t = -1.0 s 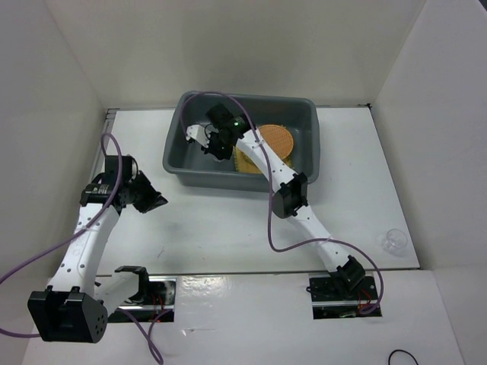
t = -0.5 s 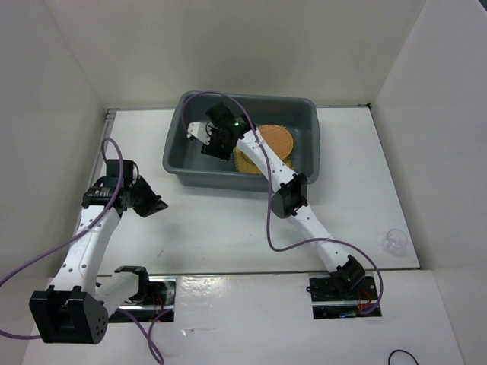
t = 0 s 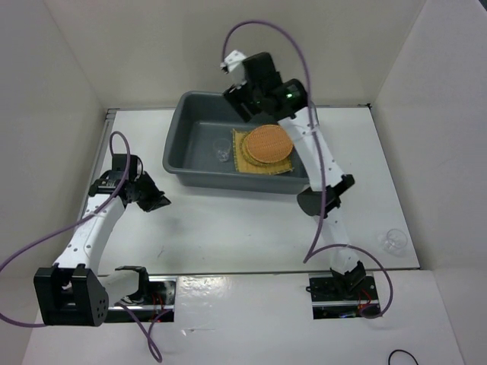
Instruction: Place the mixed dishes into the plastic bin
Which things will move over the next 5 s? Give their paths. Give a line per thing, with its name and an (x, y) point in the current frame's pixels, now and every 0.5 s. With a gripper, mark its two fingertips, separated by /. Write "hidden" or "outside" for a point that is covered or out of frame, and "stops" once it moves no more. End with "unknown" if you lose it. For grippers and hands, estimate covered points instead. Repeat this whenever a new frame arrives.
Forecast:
clear plastic cup: (394, 241) (394, 241) (394, 241) hidden hidden (356, 148) (261, 147) (230, 160) hidden (217, 160) (217, 160)
robot's left gripper: (169, 202)/(169, 202) (172, 200)/(172, 200) (177, 197)/(177, 197) (178, 197)/(178, 197) (178, 201)/(178, 201) (178, 204)/(178, 204) (176, 199)/(176, 199) (171, 204)/(171, 204) (169, 208)/(170, 207) (168, 207)/(169, 206) (149, 195)/(169, 181)
robot's right gripper: (244, 110)/(261, 94) (323, 146)/(345, 135) (364, 224)/(387, 220) (379, 239)/(403, 235) (385, 240)/(385, 240) (359, 151)/(359, 151) (261, 150)/(261, 150) (230, 165)/(230, 165) (219, 168)/(219, 167) (217, 148)/(224, 138) (294, 116)/(320, 100)

